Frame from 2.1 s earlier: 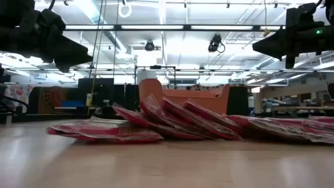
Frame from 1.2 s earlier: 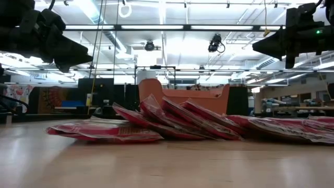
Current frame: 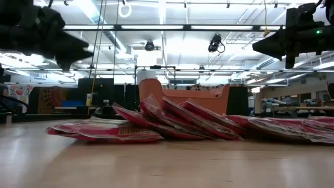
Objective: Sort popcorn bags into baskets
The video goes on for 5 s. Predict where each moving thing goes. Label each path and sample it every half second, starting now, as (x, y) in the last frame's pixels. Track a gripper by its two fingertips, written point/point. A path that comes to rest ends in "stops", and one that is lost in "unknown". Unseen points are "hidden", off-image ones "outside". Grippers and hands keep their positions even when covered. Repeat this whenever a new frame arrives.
red popcorn bag: (157, 124) (157, 124) (157, 124) (157, 124) (157, 124) (157, 124) (158, 116) (161, 80) (165, 45) hidden hidden
red popcorn bag: (175, 120) (175, 120) (175, 120) (175, 120) (175, 120) (175, 120) (176, 121) (178, 125) (180, 129) stops
red popcorn bag: (104, 132) (104, 132) (104, 132) (104, 132) (104, 132) (103, 132) (98, 133) (90, 132) (82, 132) (79, 132) (79, 132)
robot's left gripper: (95, 52)/(91, 44) (96, 33)/(93, 22) (98, 33)/(93, 19) (107, 42)/(95, 29) (125, 77)/(112, 74) (130, 95)/(113, 106) (136, 112)/(119, 127) (134, 108)/(133, 109) (131, 33)/(130, 32) (175, 37)/(175, 37) (174, 85)/(174, 85)

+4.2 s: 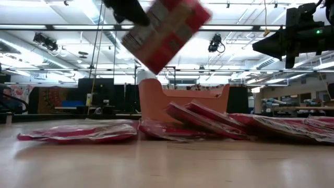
red popcorn bag: (207, 122) (207, 122) (207, 122) (207, 122) (207, 122) (203, 94) (199, 66) (195, 38) (178, 76) (181, 90) hidden
red popcorn bag: (217, 118) (217, 118) (217, 118) (217, 118) (217, 118) (213, 120) (209, 123) (205, 125) stops
robot's left gripper: (152, 29)/(152, 29) (180, 58)/(180, 58) (174, 88)/(175, 88) (194, 70)/(193, 70) (169, 96)/(157, 103) (176, 104)/(163, 116) (169, 94)/(168, 95) (174, 37)/(174, 37) (168, 73)/(168, 73) (168, 90)/(168, 90) (178, 82)/(181, 82)

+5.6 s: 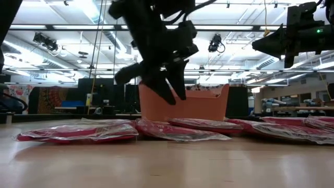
red popcorn bag: (205, 126) (205, 126) (206, 123) (212, 111) (206, 117) (201, 125) (202, 125) (208, 120) (202, 109) (191, 97) (181, 85)
red popcorn bag: (181, 131) (181, 131) (181, 131) (181, 131) (181, 131) (182, 131) (183, 131) (187, 130) (188, 130) stops
robot's left gripper: (184, 100)/(175, 106) (186, 112)/(168, 124) (185, 116)/(175, 123) (189, 105)/(189, 105) (197, 64)/(197, 64) (178, 96)/(170, 101) (178, 115)/(164, 125) (177, 128)/(174, 130) (183, 93)/(182, 93) (188, 49)/(188, 49) (169, 76)/(170, 76)

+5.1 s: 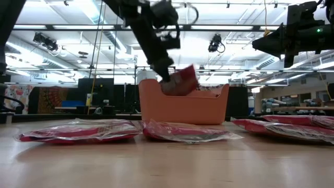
red popcorn bag: (190, 132) (190, 132) (190, 132) (190, 132) (192, 132) (199, 130) (199, 109) (194, 61) (178, 79) (182, 97) (186, 97)
robot's left gripper: (169, 82)/(169, 82) (172, 91)/(174, 93) (200, 87)/(198, 92) (172, 101)/(162, 105) (154, 117)/(136, 127) (156, 132)/(146, 139) (160, 114)/(159, 115) (178, 60)/(178, 61) (167, 84)/(167, 84) (170, 103)/(171, 103) (171, 102)/(172, 102)

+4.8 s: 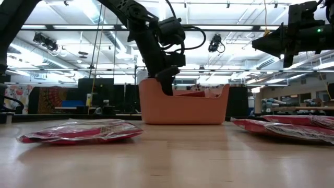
red popcorn bag: (81, 132) (81, 132) (81, 132) (80, 132) (114, 130) (139, 125) (140, 124) (140, 124) (139, 123) (139, 122) (153, 104)
robot's left gripper: (172, 103)/(172, 103) (181, 93)/(184, 94) (178, 88)/(169, 89) (92, 118)/(72, 118) (88, 130)/(68, 132) (128, 126)/(126, 128) (147, 108)/(143, 113) (147, 108)/(141, 122) (143, 116)/(137, 129) (137, 127)/(136, 129) (150, 104)/(150, 105)

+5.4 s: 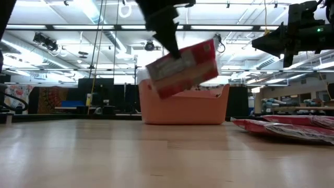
red popcorn bag: (288, 131) (288, 131) (288, 131) (288, 131) (289, 131) (290, 132) (291, 127) (223, 66) (181, 80) (181, 97) (182, 98)
red popcorn bag: (300, 123) (300, 123) (300, 123) (300, 123) (300, 122) (300, 122) (301, 119) (306, 128) stops
robot's left gripper: (179, 58)/(179, 58) (182, 58)/(182, 58) (173, 85)/(173, 85) (192, 80)/(191, 80) (229, 99)/(226, 102) (254, 120)/(242, 132) (248, 131)/(247, 132) (203, 65)/(203, 65) (168, 78)/(169, 79) (180, 80)/(183, 81) (218, 89)/(220, 89)

